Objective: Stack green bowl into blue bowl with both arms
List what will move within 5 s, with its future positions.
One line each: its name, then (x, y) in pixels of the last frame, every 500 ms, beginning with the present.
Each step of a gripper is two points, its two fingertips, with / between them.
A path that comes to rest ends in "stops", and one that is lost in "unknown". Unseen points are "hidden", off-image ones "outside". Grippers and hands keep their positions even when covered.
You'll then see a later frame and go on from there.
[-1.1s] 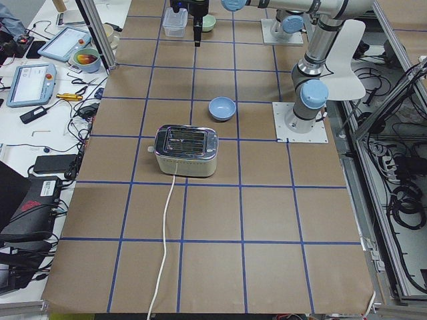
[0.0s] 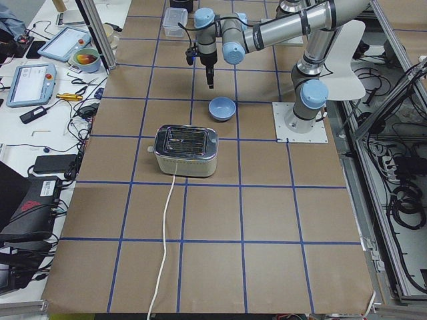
blue bowl: (222, 109) (222, 109) (216, 101) (209, 93) (201, 82) (189, 66) (187, 64) stops
green bowl: hidden (205, 23) hidden hidden hidden (205, 17) hidden hidden hidden (190, 46) (188, 56)
left gripper: (211, 89)/(211, 83) (221, 103)/(220, 97) (216, 96)/(216, 92) (209, 86)/(209, 83) (201, 75)/(201, 72) (189, 58)/(189, 56) (181, 58)/(181, 55) (173, 61)/(173, 57) (172, 63)/(172, 59) (179, 63)/(178, 58) (187, 60)/(186, 55)
right gripper: outside (202, 6)/(200, 3) (203, 10)/(202, 7) (205, 14)/(204, 12) (205, 16)/(205, 13) (205, 12)/(205, 9) (202, 15)/(202, 12) (198, 18)/(198, 16) (194, 27)/(194, 24) (191, 39)/(191, 37) (190, 49)/(190, 46)

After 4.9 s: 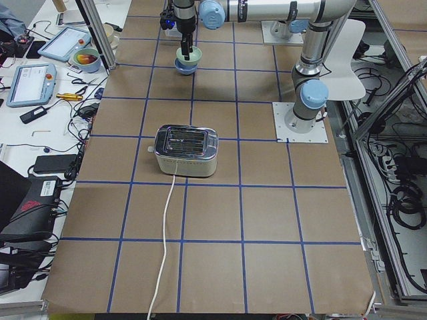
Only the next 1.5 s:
right gripper: (190, 49)/(190, 47) (189, 47)/(189, 43) (189, 43)/(189, 39) (189, 39)/(189, 35)

